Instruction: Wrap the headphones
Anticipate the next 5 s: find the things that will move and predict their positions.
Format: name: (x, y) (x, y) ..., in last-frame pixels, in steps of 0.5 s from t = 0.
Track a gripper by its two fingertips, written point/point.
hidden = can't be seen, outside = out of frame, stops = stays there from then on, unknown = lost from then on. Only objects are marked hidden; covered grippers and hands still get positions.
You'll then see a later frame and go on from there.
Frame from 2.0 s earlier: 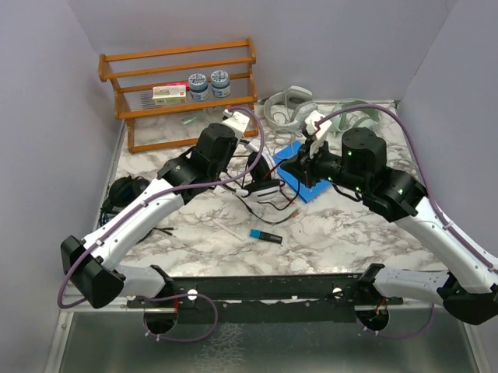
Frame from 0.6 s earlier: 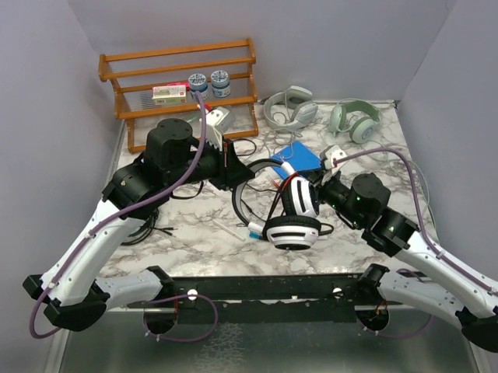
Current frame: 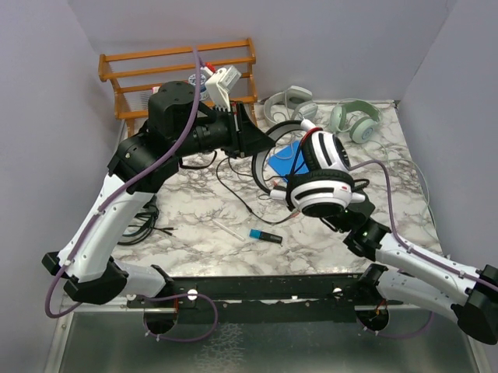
black and white headphones: (308, 169) (315, 150) (316, 145) (314, 137) (296, 127) (263, 120) (234, 122) (228, 165) (233, 190) (247, 178) (261, 157)
robot's left gripper: (273, 142)/(275, 142) (279, 126)/(281, 126) (279, 124)/(280, 124) (277, 119)/(278, 119) (246, 91)/(249, 90) (215, 96)/(217, 95) (186, 120)/(189, 120) (186, 145)/(189, 146) (202, 158)/(205, 159) (218, 157)/(220, 159) (215, 128)/(218, 129)
robot's right gripper: (274, 185)/(285, 175) (273, 178)/(287, 165) (269, 168)/(284, 156) (262, 159)/(263, 158) (258, 195)/(258, 194) (258, 223)/(258, 222) (260, 199)/(261, 198) (262, 165)/(263, 165) (263, 160)/(265, 158) (270, 158)/(280, 150) (269, 180)/(290, 163)

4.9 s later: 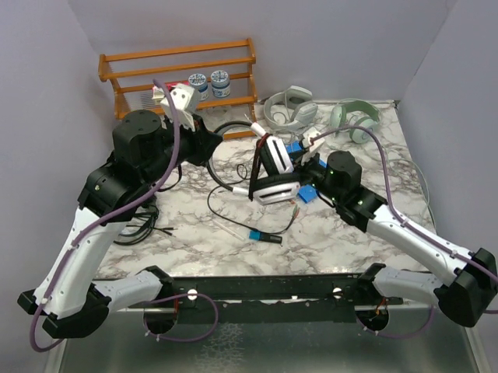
black and white headphones: (260, 164) (268, 128) (283, 124) (286, 103) (278, 97) (254, 124) (248, 157) (245, 189) (264, 194) (279, 189) (292, 167)
robot's left gripper: (219, 136)/(222, 137) (216, 114)/(218, 114) (233, 111)/(235, 111) (244, 92)/(246, 92) (227, 81)/(229, 80) (208, 108)/(211, 108) (217, 131)/(219, 132) (229, 149)/(231, 152) (246, 165)/(248, 167) (248, 146)/(250, 148) (248, 132)/(250, 133)
robot's right gripper: (268, 171)/(288, 155) (265, 184)/(282, 165) (244, 169)/(260, 150) (239, 161)/(239, 160) (239, 212)/(240, 212) (247, 211)/(247, 211) (266, 186)/(266, 185) (285, 170)/(287, 168) (290, 163)/(295, 160) (280, 171)/(292, 161) (265, 178)/(282, 160)

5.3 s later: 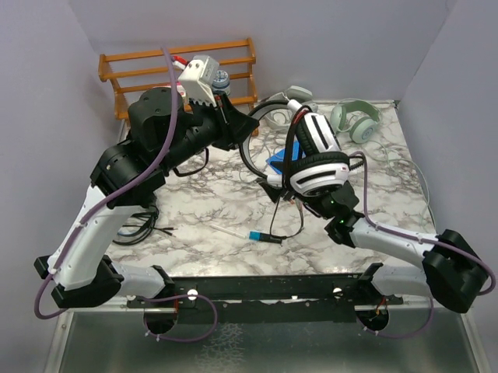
black and white headphones: (302, 151) (296, 126) (263, 110) (236, 130) (240, 182) (248, 202) (274, 183) (289, 163) (293, 151) (297, 145) (298, 146)
robot's left gripper: (255, 120)/(258, 121) (245, 87)/(248, 87) (221, 89)/(223, 87) (188, 119)/(190, 118) (209, 150)/(211, 151) (228, 165)/(230, 167) (244, 151)/(246, 152) (252, 133)/(254, 134) (251, 128)/(253, 128) (256, 125)/(258, 125) (258, 125)/(260, 125)
robot's right gripper: (256, 178)/(269, 162) (258, 190)/(261, 182) (259, 204)/(259, 202) (261, 187)/(262, 185) (277, 169)/(277, 168) (280, 164)/(285, 161) (279, 176)/(290, 169) (270, 190)/(280, 178) (270, 199)/(275, 185) (293, 160)/(310, 156) (304, 158)/(332, 157)

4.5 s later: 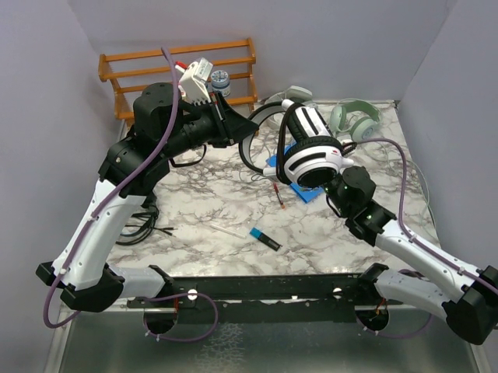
black and white headphones: (297, 145) (298, 146) (298, 146) (300, 143) (301, 141) (302, 139) (299, 133) (283, 121) (258, 146) (252, 168) (255, 186)
robot's left gripper: (256, 125)/(258, 125) (258, 125)/(260, 125) (257, 125)/(259, 125) (259, 120)/(261, 120) (260, 121)/(262, 121) (262, 120)/(264, 120) (262, 119)/(264, 118) (238, 120)/(240, 119) (213, 139)/(215, 138) (216, 169)/(218, 169) (220, 182)/(222, 182)
robot's right gripper: (292, 160)/(310, 156) (304, 158)/(332, 157) (316, 171)/(340, 166) (292, 193)/(305, 179) (287, 180)/(296, 171) (286, 178)/(300, 166) (289, 177)/(289, 177) (282, 205)/(282, 205) (267, 207)/(267, 207) (250, 199)/(250, 199) (238, 197)/(241, 196)

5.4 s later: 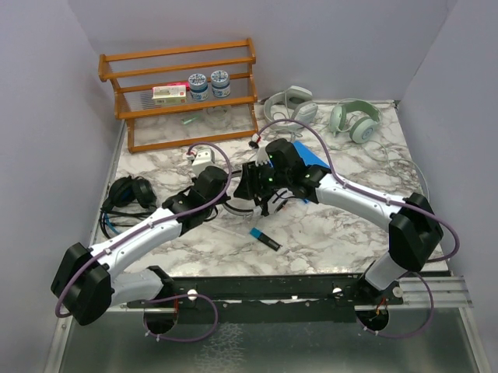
black and white headphones: (258, 194) (262, 197) (267, 195) (269, 194) (270, 197) (269, 195) (267, 191) (266, 186) (272, 166) (279, 154) (279, 152)
robot's left gripper: (223, 188)/(225, 188) (229, 191)/(231, 190) (234, 191)/(236, 190) (237, 189)/(239, 189) (237, 189)/(239, 189) (236, 190)/(238, 189) (234, 186)/(236, 185) (233, 182)/(235, 182) (233, 161)/(236, 161) (240, 149)/(242, 148) (239, 142)/(241, 141)
robot's right gripper: (235, 194)/(245, 191) (235, 193)/(248, 187) (239, 186)/(248, 179) (243, 191)/(251, 182) (242, 200)/(246, 195) (243, 188)/(247, 183) (252, 196)/(258, 186) (277, 209)/(285, 197) (304, 204)/(316, 196) (290, 209)/(307, 198) (286, 198)/(288, 197)

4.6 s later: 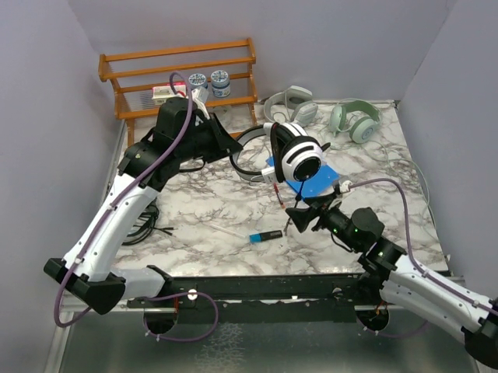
black and white headphones: (281, 152) (279, 152) (264, 193) (261, 182) (262, 144) (246, 115) (236, 131) (239, 183) (244, 204) (256, 194) (275, 158)
robot's left gripper: (240, 148)/(242, 147) (238, 143)/(240, 142) (227, 174)/(229, 174) (218, 172)/(221, 171) (223, 143)/(225, 142) (203, 119)/(205, 118) (199, 124)/(201, 124) (211, 160)/(213, 161) (214, 172)/(216, 173) (219, 171)/(221, 172) (235, 151)/(237, 150)
robot's right gripper: (286, 208)/(303, 198) (289, 195)/(290, 195) (321, 131)/(322, 130) (316, 116)/(317, 115) (305, 166)/(306, 165) (288, 183)/(288, 183) (297, 161)/(297, 160) (300, 118)/(301, 117) (306, 122)/(306, 121) (314, 145)/(315, 145) (286, 192)/(286, 192)

